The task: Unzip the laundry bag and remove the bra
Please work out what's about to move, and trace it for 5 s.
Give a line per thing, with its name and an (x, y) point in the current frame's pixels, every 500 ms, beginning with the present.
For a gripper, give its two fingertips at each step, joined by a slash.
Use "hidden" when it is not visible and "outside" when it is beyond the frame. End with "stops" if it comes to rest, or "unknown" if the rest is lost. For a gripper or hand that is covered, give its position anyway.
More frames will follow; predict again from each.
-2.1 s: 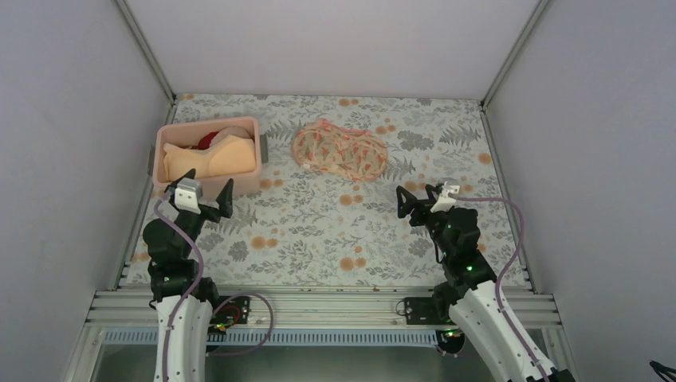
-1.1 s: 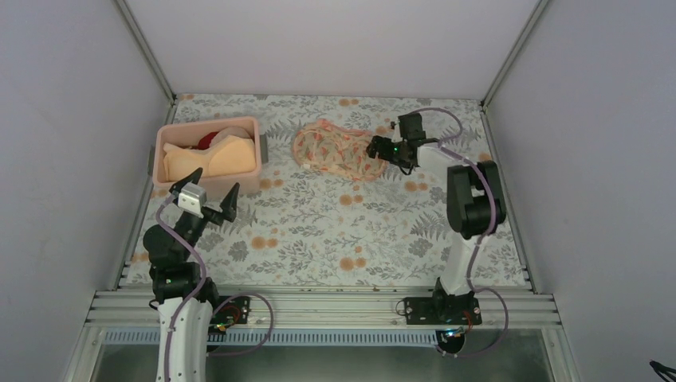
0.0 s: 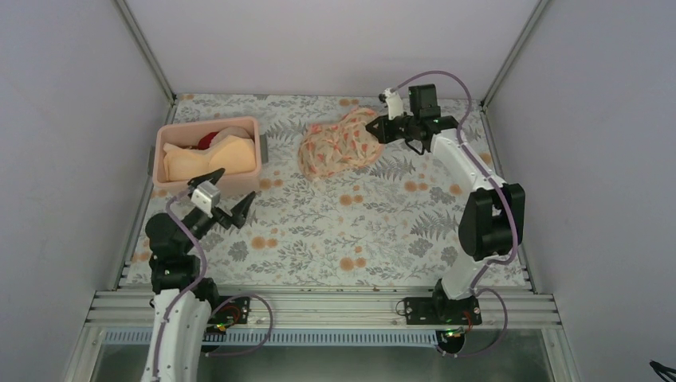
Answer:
peach floral mesh laundry bag: (340, 144) (336, 155) (342, 159) (346, 162) (338, 165) (299, 139) (290, 128) (312, 112) (318, 139) (299, 187) (287, 146)
robot's left gripper: (223, 170)/(253, 193) (303, 172)/(312, 209) (326, 176)/(339, 207) (337, 180)/(339, 184) (326, 156)/(328, 156) (292, 132)/(293, 132) (279, 132)/(280, 132) (258, 129)/(275, 125) (264, 135)/(281, 178) (290, 173)/(291, 199) (285, 146)/(285, 148)
robot's right gripper: (366, 128)/(367, 128) (356, 133)/(356, 133) (358, 146)/(358, 146) (358, 147)/(359, 147) (358, 121)/(375, 110) (319, 194)/(337, 164) (303, 170)/(322, 149) (341, 147)/(342, 146) (341, 177)/(342, 175) (327, 201)/(327, 199) (327, 172)/(341, 140)

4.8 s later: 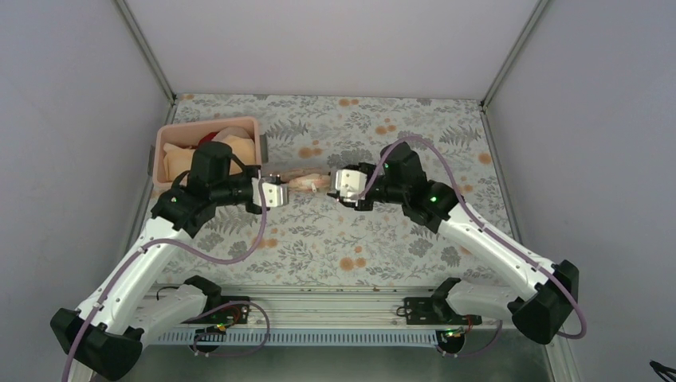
peach floral mesh laundry bag: (300, 180) (272, 107) (257, 93) (257, 94) (258, 97) (272, 123) (311, 166) (333, 196) (317, 197) (310, 180) (312, 177)
robot's left gripper: (291, 183)/(291, 185) (278, 128)/(278, 129) (271, 118)/(271, 119) (271, 119)/(271, 119) (272, 121)/(272, 121) (282, 144)/(281, 144) (300, 185)/(301, 187) (298, 184)/(309, 221) (297, 162)/(315, 193) (307, 174)/(308, 176) (305, 183)/(306, 185)
robot's right gripper: (328, 194)/(330, 174) (325, 159)/(343, 130) (306, 161)/(318, 139) (295, 141)/(302, 133) (303, 140)/(304, 140) (343, 133)/(344, 132) (339, 157)/(339, 156) (332, 178)/(333, 177) (322, 172)/(323, 171) (317, 172)/(318, 172) (344, 166)/(344, 165)

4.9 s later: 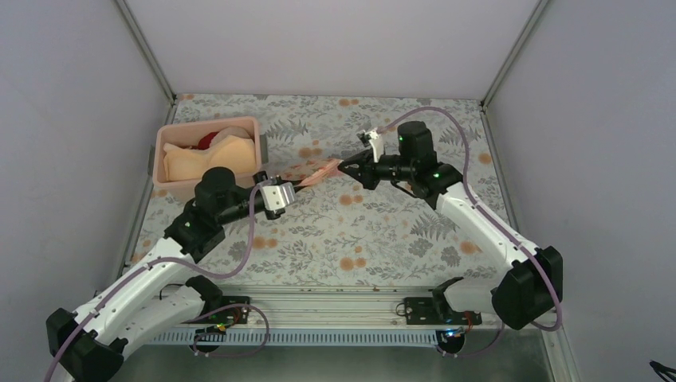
peach floral mesh laundry bag: (312, 175) (313, 192) (325, 195) (322, 196) (320, 198) (320, 198) (322, 198) (317, 201) (309, 212) (301, 220) (298, 220)
robot's left gripper: (305, 182)/(306, 184) (293, 183)/(294, 184) (284, 184)/(294, 207) (294, 181)/(305, 212) (295, 181)/(302, 194) (302, 192)/(302, 193) (298, 193)/(299, 195) (285, 193)/(286, 195) (289, 193)/(295, 231) (305, 191)/(314, 214) (309, 198)/(310, 199)
robot's right gripper: (340, 165)/(341, 165) (348, 175)/(348, 175) (339, 181)/(339, 181) (318, 189)/(318, 189) (311, 196)/(311, 195) (311, 196)/(311, 196) (342, 188)/(342, 188) (362, 183)/(363, 183) (336, 199)/(336, 199) (318, 200)/(318, 200) (317, 199)/(318, 199)

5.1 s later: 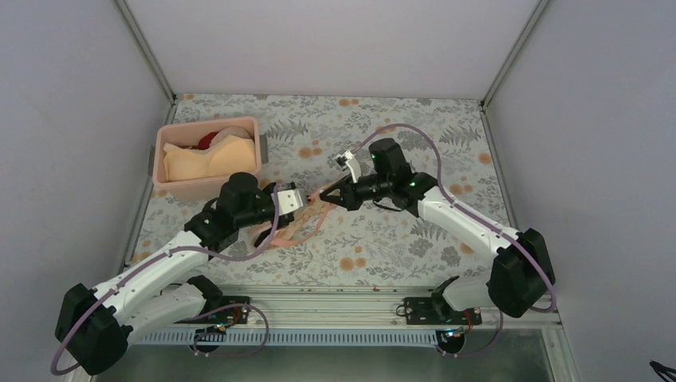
robot's left gripper: (309, 198)/(309, 199) (305, 198)/(305, 199) (293, 196)/(294, 197) (291, 199)/(295, 223) (293, 190)/(298, 229) (275, 180)/(288, 216) (316, 181)/(328, 212) (330, 194)/(335, 204) (332, 199)/(332, 200) (328, 214)/(328, 216) (328, 241)/(328, 242)
robot's right gripper: (322, 196)/(322, 196) (355, 187)/(355, 187) (354, 191)/(354, 190) (334, 196)/(334, 196) (323, 194)/(323, 194) (331, 194)/(331, 194) (333, 195)/(333, 195) (334, 196)/(335, 196) (358, 192)/(358, 192) (357, 204)/(357, 204) (371, 191)/(384, 192)

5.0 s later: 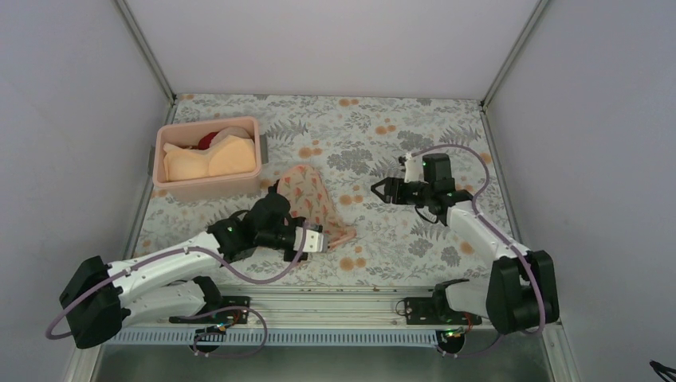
peach floral mesh laundry bag: (309, 214) (320, 234) (320, 234) (320, 234) (321, 234) (321, 234) (325, 231) (342, 229) stops
robot's left gripper: (329, 244)/(328, 246) (329, 212)/(331, 250) (265, 169)/(288, 184) (237, 186)/(261, 190) (234, 186)/(258, 190) (234, 186)/(258, 190) (234, 187)/(258, 189) (233, 187)/(257, 189) (232, 187)/(256, 189) (250, 185)/(270, 186) (281, 212)/(300, 213)
robot's right gripper: (372, 188)/(385, 189) (351, 183)/(375, 179) (303, 209)/(330, 195) (284, 237)/(310, 216) (292, 235)/(315, 215) (300, 228)/(317, 214) (320, 207)/(337, 197) (368, 194)/(399, 188) (372, 169)/(397, 169) (332, 214)/(348, 212) (337, 264)/(350, 264)

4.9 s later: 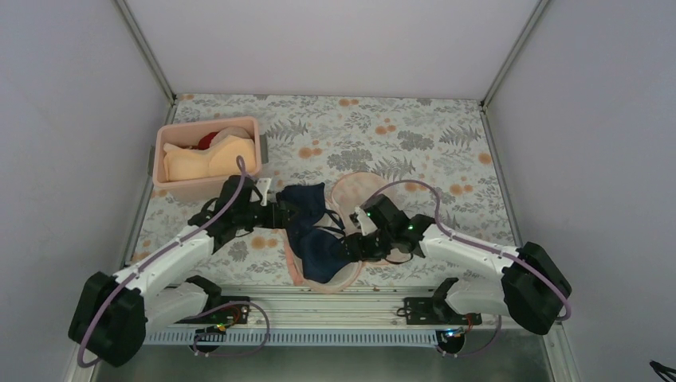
peach floral mesh laundry bag: (346, 229) (343, 224) (330, 203) stops
navy blue bra: (315, 233) (315, 230) (319, 216) (318, 216) (318, 216) (316, 216) (314, 204) (290, 176) (230, 143) (192, 111) (202, 141)
robot's left gripper: (281, 210)/(300, 211) (280, 215)/(300, 216) (277, 214)/(298, 214) (255, 209)/(281, 206) (264, 216)/(286, 210) (271, 208)/(281, 206) (274, 201)/(275, 201) (244, 161)/(245, 161) (183, 144)/(185, 143) (141, 126)/(143, 125) (155, 157)/(157, 157)
robot's right gripper: (337, 258)/(349, 258) (343, 257)/(358, 259) (343, 209)/(360, 207) (347, 216)/(366, 215) (347, 220)/(367, 220) (349, 226)/(357, 226) (351, 211)/(352, 211) (340, 167)/(341, 167) (265, 125)/(266, 124) (239, 101)/(239, 101) (240, 135)/(240, 135)

